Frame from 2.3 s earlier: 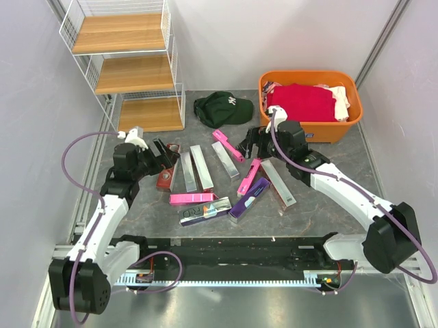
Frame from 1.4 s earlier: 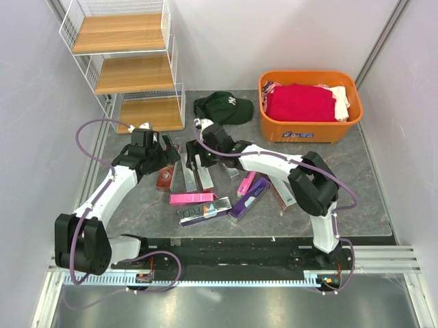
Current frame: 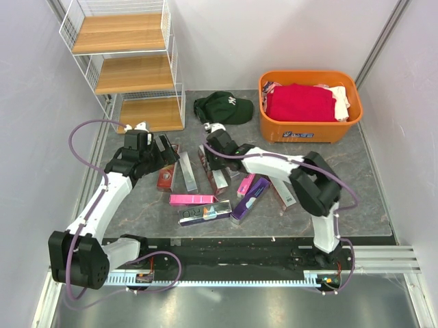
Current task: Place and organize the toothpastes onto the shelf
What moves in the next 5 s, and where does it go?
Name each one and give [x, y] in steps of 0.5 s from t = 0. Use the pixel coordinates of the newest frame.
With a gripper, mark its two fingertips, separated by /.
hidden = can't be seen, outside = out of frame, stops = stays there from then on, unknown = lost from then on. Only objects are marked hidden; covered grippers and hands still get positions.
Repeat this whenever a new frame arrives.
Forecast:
red 3D toothpaste box: [214, 169] [248, 134] [278, 117] [264, 95] [262, 88] [261, 83] [261, 83] [244, 75] [194, 54] [131, 26] [97, 20]
robot's left gripper: [158, 165]/[178, 156] [184, 150]/[200, 146] [218, 140]/[223, 139] [226, 122]/[224, 121] [241, 116]/[238, 111] [249, 117]/[244, 114] [248, 115]/[245, 113] [238, 112]/[235, 110] [198, 95]/[196, 91] [135, 65]/[134, 58] [101, 53]/[98, 42]
robot's right gripper: [207, 164]/[214, 162] [247, 127]/[254, 129] [282, 103]/[286, 105] [261, 87]/[265, 89] [261, 76]/[265, 78] [261, 74]/[265, 77] [263, 72]/[267, 76] [268, 69]/[278, 79] [273, 72]/[285, 83] [268, 78]/[284, 88] [270, 80]/[286, 90]

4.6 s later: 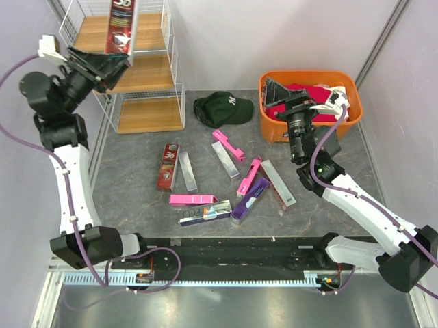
red 3D toothpaste box: [123, 23] [93, 19] [93, 19] [100, 25] [103, 29] stops
robot's left gripper: [127, 61]/[126, 54] [101, 53]/[99, 42] [101, 49]/[98, 38] [108, 50]/[105, 40] [109, 54]/[104, 31] [110, 68]/[109, 46] [144, 110]/[155, 96] [157, 161]/[176, 151] [157, 175]/[175, 166] [162, 181]/[177, 175] [163, 178]/[172, 174]
robot's right gripper: [269, 78]/[285, 88] [269, 80]/[286, 90] [264, 84]/[282, 93] [262, 86]/[281, 95] [263, 86]/[281, 96] [262, 87]/[279, 96] [257, 93]/[275, 102] [253, 101]/[272, 109] [251, 104]/[271, 112] stops

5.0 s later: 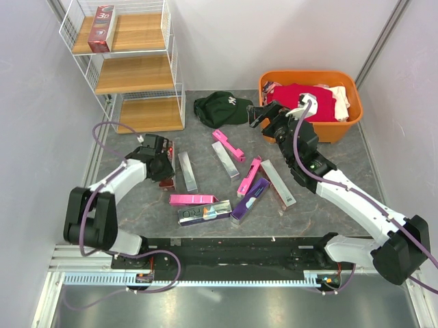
red 3D toothpaste box: [168, 165] [178, 136] [219, 129] [223, 129] [226, 130] [250, 111] [275, 95] [275, 93] [267, 94] [265, 94] [226, 84]
robot's left gripper: [163, 178]/[172, 174] [175, 150]/[184, 147] [212, 144]/[221, 143] [219, 146]/[229, 147] [217, 144]/[233, 145] [209, 120]/[226, 119] [223, 116]/[226, 116] [238, 125]/[235, 129] [245, 125]/[242, 129] [247, 126]/[245, 127] [217, 115]/[216, 115]
robot's right gripper: [249, 107]/[269, 114] [237, 110]/[256, 114] [220, 116]/[237, 116] [222, 117]/[236, 118] [223, 117]/[229, 118] [250, 97]/[256, 98] [285, 79]/[290, 81] [281, 78]/[285, 79] [274, 80]/[277, 81] [270, 78]/[273, 81] [266, 80]/[272, 85]

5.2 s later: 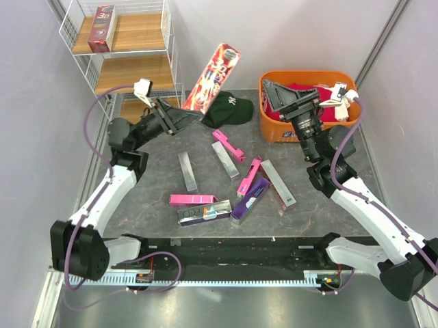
red 3D toothpaste box: [211, 81] [162, 64] [125, 50] [119, 40] [120, 34] [118, 29] stops
robot's left gripper: [202, 113]/[202, 112] [147, 102]/[148, 99] [129, 82]/[128, 75] [123, 65]/[120, 57] [126, 58]/[122, 48] [124, 50]/[120, 40] [124, 49]/[117, 32] [130, 66]/[125, 46] [152, 107]/[159, 92] [196, 156]/[212, 149] [198, 168]/[216, 162]
robot's right gripper: [265, 80]/[271, 86] [260, 82]/[270, 89] [260, 83]/[272, 90] [260, 83]/[273, 90] [261, 83]/[274, 90] [262, 83]/[276, 90] [263, 84]/[277, 91] [262, 85]/[276, 93] [259, 91]/[274, 99] [253, 107]/[273, 113] [254, 148]/[277, 150]

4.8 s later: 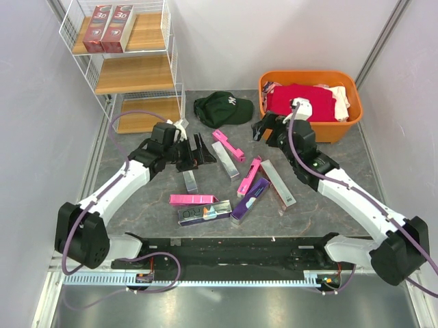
red 3D toothpaste box: [277, 185] [277, 185] [277, 186] [273, 176] [266, 145] [263, 111] [272, 93] [276, 83] [276, 83] [267, 84] [222, 73]
robot's left gripper: [198, 166]/[215, 160] [199, 170]/[216, 163] [200, 172]/[217, 165] [200, 171]/[217, 164] [200, 167]/[217, 160] [205, 141]/[218, 134] [220, 124]/[223, 119] [245, 120]/[245, 121] [255, 113]/[254, 114] [252, 115]/[252, 116] [212, 105]/[211, 105]
robot's right gripper: [253, 125]/[275, 129] [258, 164]/[280, 165] [261, 175]/[279, 175] [265, 172]/[274, 172] [263, 137]/[271, 138] [261, 91]/[268, 93] [288, 68]/[292, 70] [288, 67]/[289, 69] [287, 68]/[288, 69] [287, 66]/[289, 71] [284, 67]/[287, 75]

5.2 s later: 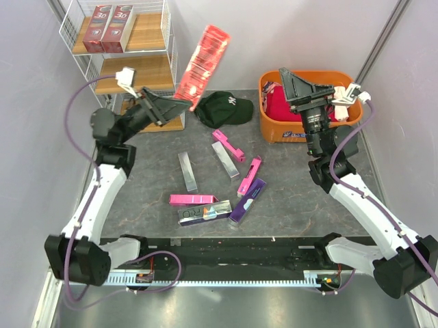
red 3D toothpaste box: [202, 68] [162, 57] [134, 45] [133, 30] [138, 25] [136, 25] [137, 29] stops
robot's left gripper: [190, 101]/[191, 101] [144, 95]/[145, 92] [131, 79]/[130, 73] [128, 59]/[127, 52] [138, 53]/[137, 45] [136, 50]/[135, 41] [136, 51]/[133, 34] [139, 67]/[136, 45] [139, 90]/[144, 75] [156, 134]/[171, 122] [174, 161]/[193, 154]
robot's right gripper: [282, 69]/[285, 76] [270, 74]/[276, 83] [268, 75]/[275, 84] [269, 75]/[275, 85] [269, 76]/[276, 86] [269, 77]/[277, 87] [270, 78]/[278, 88] [269, 81]/[278, 91] [268, 84]/[277, 95] [262, 105]/[275, 117] [261, 128]/[277, 139]

